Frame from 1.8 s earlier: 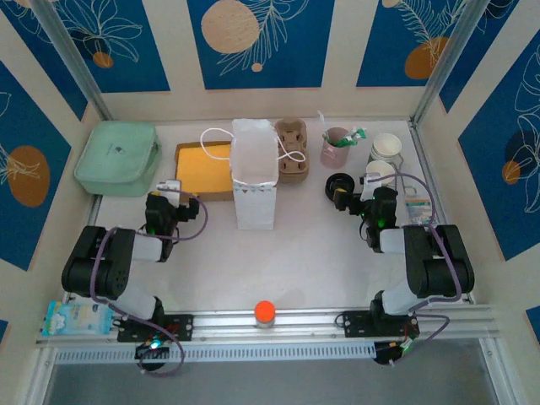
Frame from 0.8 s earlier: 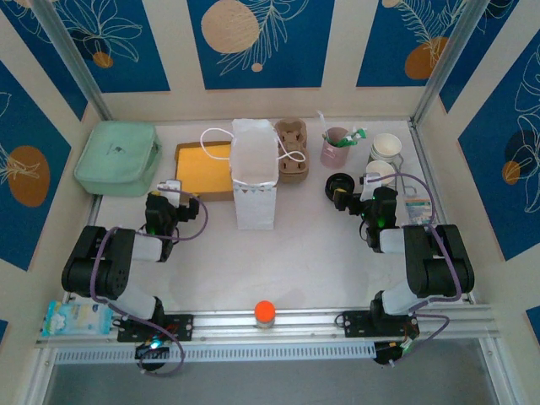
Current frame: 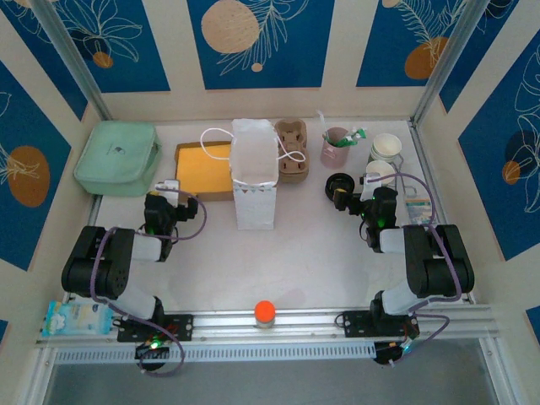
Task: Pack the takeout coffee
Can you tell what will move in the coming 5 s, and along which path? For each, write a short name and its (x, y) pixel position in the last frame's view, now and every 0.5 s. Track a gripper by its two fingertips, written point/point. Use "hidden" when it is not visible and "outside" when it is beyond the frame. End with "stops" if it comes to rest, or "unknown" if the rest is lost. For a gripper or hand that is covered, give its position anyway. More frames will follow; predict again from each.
white paper bag: (255, 173) (255, 173) (255, 173) (255, 173) (255, 173) (256, 167) (254, 162) (252, 158) stops
robot's left gripper: (161, 192)/(190, 194) (146, 180)/(177, 177) (147, 189)/(177, 181) (186, 211)/(213, 213) (229, 233)/(251, 236) (250, 225)/(269, 223) (251, 214)/(268, 210) (247, 215)/(266, 212) (243, 219)/(263, 216) stops
robot's right gripper: (341, 191)/(368, 190) (328, 174)/(357, 168) (362, 157)/(389, 169) (373, 149)/(397, 162) (384, 154)/(402, 167) (395, 152)/(406, 162) (392, 156)/(404, 166) (396, 145)/(404, 151) (394, 151)/(401, 156) (393, 152)/(395, 153) (396, 146)/(396, 147)

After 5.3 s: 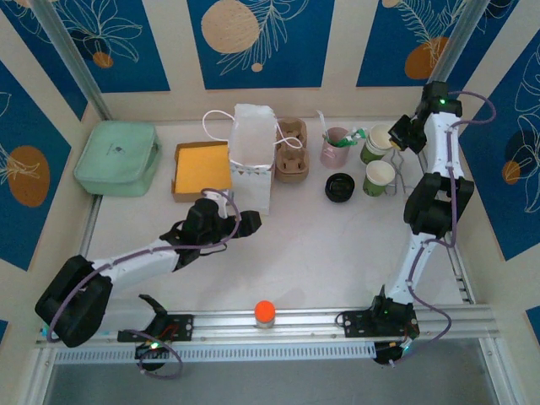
green paper cup: (379, 143) (379, 145) (381, 144) (382, 148) (381, 148) (380, 149) (386, 134) (375, 141) (328, 195) (316, 229) (315, 225)
robot's left gripper: (240, 219)/(260, 217) (237, 218)/(258, 216) (236, 217)/(257, 216) (235, 217)/(256, 216) (233, 217)/(254, 216) (233, 218)/(254, 217) (231, 218)/(252, 217) (225, 215)/(247, 217) (221, 223)/(243, 225) stops
robot's right gripper: (395, 145)/(396, 145) (395, 147)/(396, 147) (397, 146)/(397, 146) (398, 147)/(398, 148) (396, 146)/(397, 147) (396, 150)/(397, 150) (404, 134)/(404, 134) (402, 124)/(403, 124) (344, 188)/(345, 188) (331, 224)/(332, 224) (330, 219)/(339, 220)

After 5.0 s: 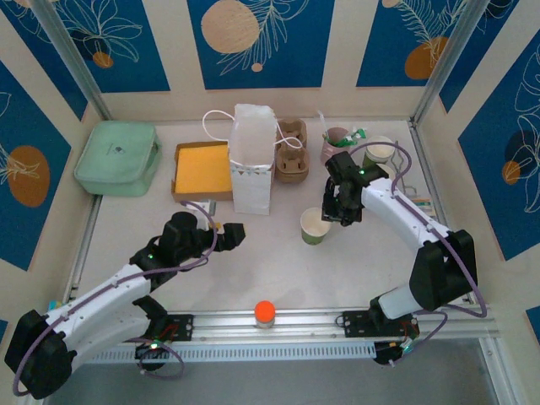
green paper cup: (378, 181) (378, 181) (378, 181) (378, 175) (380, 154) (388, 125) (383, 138) (378, 151) stops
robot's right gripper: (330, 219)/(339, 220) (386, 185)/(396, 191) (391, 182)/(400, 188) (392, 185)/(392, 186) (407, 138)/(407, 138) (407, 127)/(407, 128) (400, 139)/(400, 140) (391, 136)/(400, 142) (364, 164)/(373, 169) (352, 182)/(360, 186) (349, 187)/(357, 191)

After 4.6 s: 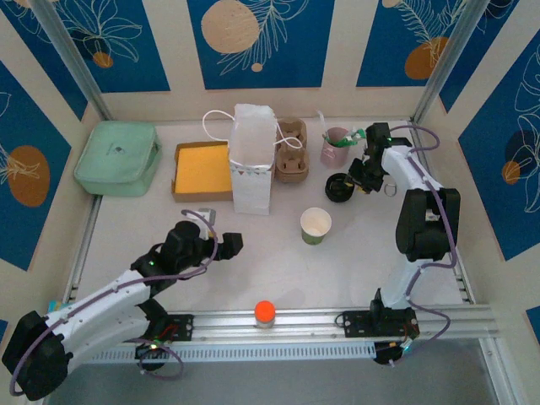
black cup lid: (340, 186) (340, 186) (339, 186) (340, 182) (337, 173) (324, 174) (306, 183) (300, 184) stops
robot's left gripper: (217, 234)/(240, 236) (218, 235)/(241, 237) (218, 235)/(242, 237) (218, 235)/(242, 237) (224, 227)/(247, 232) (255, 208)/(274, 219) (277, 194)/(295, 207) (282, 193)/(294, 202) (282, 191)/(290, 197) (283, 192)/(287, 194) (282, 191)/(283, 191)
robot's right gripper: (351, 185)/(359, 189) (349, 189)/(356, 192) (350, 191)/(353, 193) (352, 189)/(354, 190) (354, 179)/(356, 180) (342, 176)/(344, 177) (322, 183)/(325, 183) (315, 183)/(317, 183) stops

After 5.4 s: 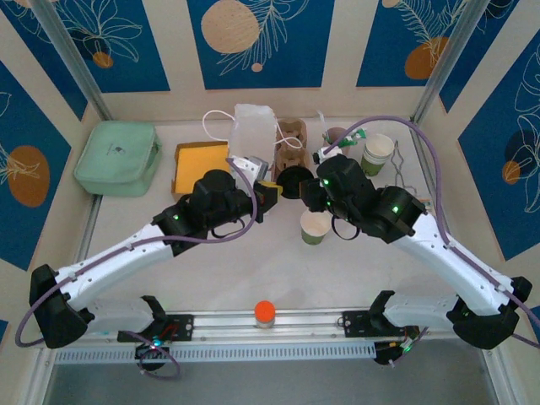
black cup lid: (294, 182) (290, 175) (290, 181) (290, 182) (289, 181) (291, 184) (293, 186) (294, 184) (295, 182) (299, 180) (318, 179)
robot's left gripper: (279, 188)/(280, 188) (275, 183)/(276, 183) (277, 193)/(278, 193) (279, 195)/(280, 196) (280, 194)/(281, 194) (281, 194)/(281, 194) (284, 196)/(284, 196) (286, 196)/(286, 196) (286, 197)/(287, 197) (278, 190)/(297, 205) (267, 193)/(290, 212)
robot's right gripper: (306, 185)/(315, 184) (300, 189)/(311, 187) (318, 181)/(332, 185) (308, 179)/(318, 188) (305, 175)/(314, 185) (306, 173)/(315, 182) (305, 172)/(312, 180) (306, 174)/(309, 177) (306, 174)/(307, 175) (309, 175)/(309, 176) (332, 176)/(332, 176)

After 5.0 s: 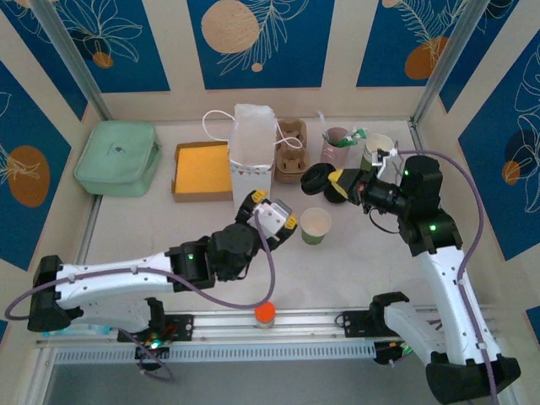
black cup lid: (318, 179) (315, 206) (315, 218) (319, 218) (318, 221) (318, 222) (317, 222) (318, 222) (317, 222) stops
robot's left gripper: (266, 193)/(290, 212) (259, 206)/(278, 219) (261, 211)/(280, 223) stops
robot's right gripper: (332, 176)/(332, 176) (329, 203)/(329, 203) (327, 215)/(327, 216) (332, 216)/(332, 216) (331, 220)/(331, 220) (332, 223)/(332, 224) (332, 226)/(334, 229) (333, 227)/(334, 230) (331, 228)/(333, 232) stops

